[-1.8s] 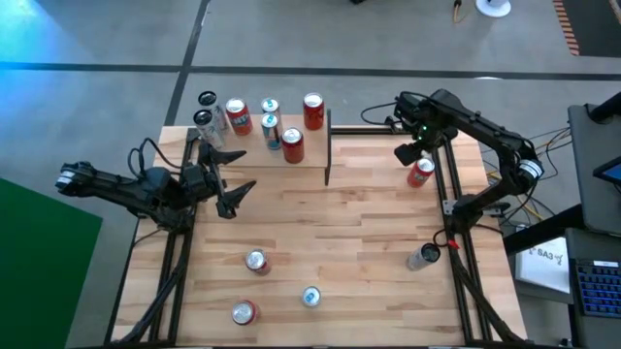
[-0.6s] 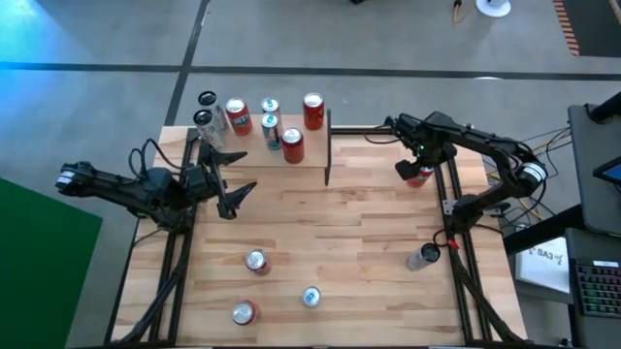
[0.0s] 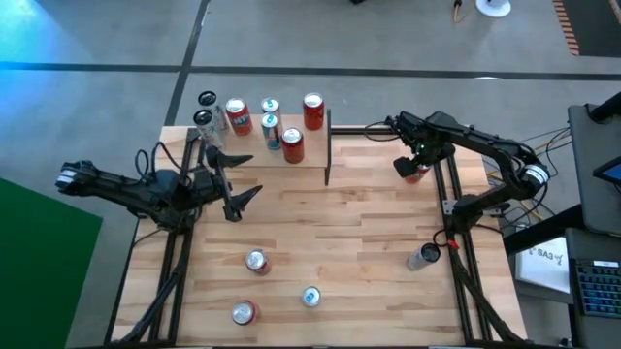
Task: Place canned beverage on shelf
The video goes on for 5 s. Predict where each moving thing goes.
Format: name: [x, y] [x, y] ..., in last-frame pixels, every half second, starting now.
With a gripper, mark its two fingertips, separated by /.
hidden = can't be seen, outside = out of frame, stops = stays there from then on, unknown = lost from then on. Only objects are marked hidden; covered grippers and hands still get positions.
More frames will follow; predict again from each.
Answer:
red soda can: [418, 170] [388, 176] [359, 182] [329, 188] [315, 191] [301, 195] [290, 199] [280, 204] [267, 207] [253, 209] [248, 208]
robot's left gripper: [253, 157]/[262, 185] [268, 164]/[277, 191] [283, 171]/[291, 199] [297, 184]/[303, 212] [304, 182]/[312, 208] [303, 182]/[310, 203] [302, 184]/[309, 204] [288, 187]/[295, 209] [260, 200]/[261, 225] [258, 199]/[259, 224] [255, 198]/[256, 223]
robot's right gripper: [412, 172]/[428, 164] [402, 167]/[416, 161] [365, 178]/[371, 167] [334, 195]/[338, 182] [311, 200]/[315, 184] [304, 202]/[309, 186] [304, 202]/[308, 181] [312, 194]/[313, 169] [298, 203]/[295, 174] [272, 209]/[268, 180] [265, 214]/[258, 185]

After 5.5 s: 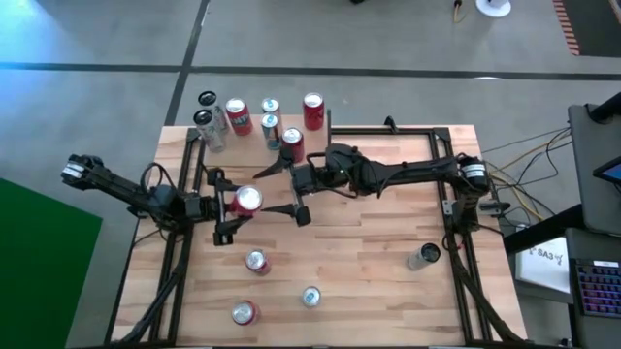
red soda can: [244, 201] [245, 201] [245, 199] [248, 193] [252, 183] [254, 161] [252, 156] [253, 164] [255, 181] [257, 196] [258, 199]
robot's left gripper: [249, 189]/[252, 214] [249, 189]/[252, 214] [249, 187]/[253, 212] [250, 180]/[255, 211] [237, 167]/[247, 195] [213, 150]/[222, 177] [195, 141]/[203, 167] [215, 156]/[224, 183] [237, 177]/[242, 206] [250, 182]/[255, 211] [259, 184]/[265, 211]
robot's right gripper: [261, 209]/[254, 179] [246, 212]/[239, 184] [246, 210]/[240, 187] [245, 208]/[240, 184] [250, 193]/[246, 170] [249, 170]/[251, 149] [246, 160]/[249, 139] [247, 165]/[249, 145] [252, 200]/[250, 179] [254, 206]/[251, 185] [254, 210]/[251, 189]

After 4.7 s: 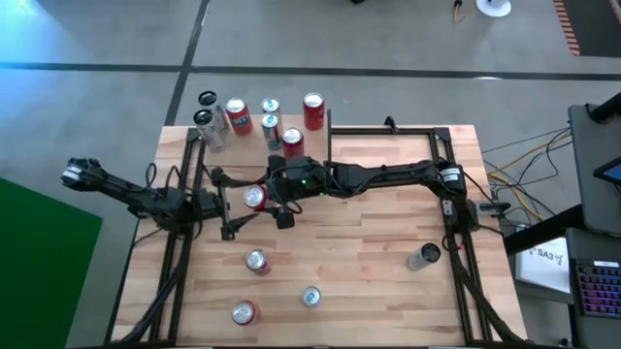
red soda can: [257, 197] [259, 201] [260, 201] [261, 200] [261, 198] [258, 195] [253, 190] [245, 177] [244, 166] [244, 160] [244, 154]
robot's left gripper: [254, 184]/[259, 213] [261, 187]/[265, 209] [261, 188]/[265, 208] [259, 186]/[263, 206] [256, 183]/[260, 203] [252, 177]/[258, 196] [249, 174]/[255, 192] [242, 157]/[253, 174] [241, 144]/[253, 160] [241, 132]/[253, 146] [241, 129]/[254, 143]
robot's right gripper: [254, 208]/[251, 186] [255, 212]/[252, 190] [255, 213]/[252, 191] [256, 215]/[253, 189] [256, 210]/[255, 185] [258, 208]/[257, 183] [271, 190]/[273, 164] [305, 180]/[309, 154] [313, 186]/[317, 162] stops

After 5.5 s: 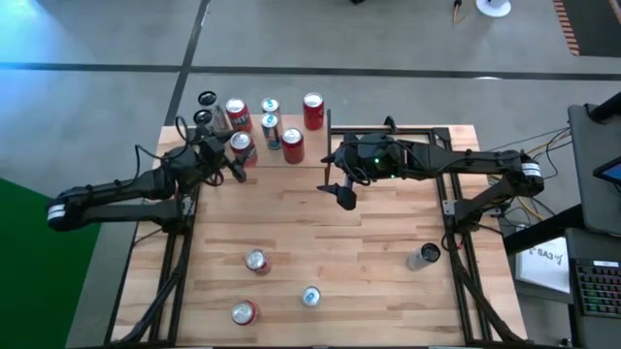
robot's left gripper: [240, 130]/[253, 143] [239, 129]/[252, 141] [242, 129]/[256, 142] [242, 128]/[256, 141] [239, 123]/[254, 136] [251, 142]/[258, 153] [253, 159]/[253, 159] [244, 150]/[244, 150] [249, 153]/[249, 153] [238, 132]/[238, 132] [243, 142]/[243, 142]
robot's right gripper: [317, 188]/[320, 163] [316, 188]/[320, 163] [316, 188]/[320, 163] [316, 188]/[320, 163] [316, 188]/[320, 164] [317, 188]/[320, 164] [317, 188]/[320, 164] [317, 188]/[320, 164] [317, 190]/[320, 166] [324, 177]/[329, 154] [329, 171]/[334, 148]

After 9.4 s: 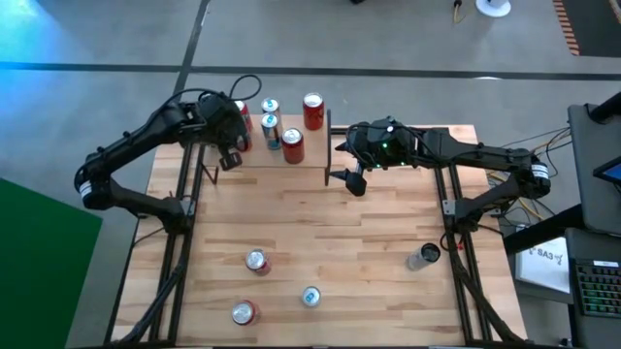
robot's left gripper: [236, 139]/[236, 139] [234, 137]/[234, 137] [234, 137]/[234, 137] [235, 135]/[235, 135] [245, 146]/[245, 146] [260, 174]/[260, 174] [268, 195]/[268, 195] [262, 190]/[262, 190] [261, 190]/[261, 190] [254, 182]/[254, 182] [255, 182]/[255, 182]
robot's right gripper: [329, 174]/[334, 151] [329, 174]/[334, 151] [329, 174]/[334, 151] [329, 175]/[334, 152] [329, 180]/[335, 158] [329, 196]/[333, 173] [332, 206]/[339, 188] [340, 218]/[351, 204] [363, 231]/[379, 214] [382, 242]/[401, 227] [406, 256]/[428, 243]

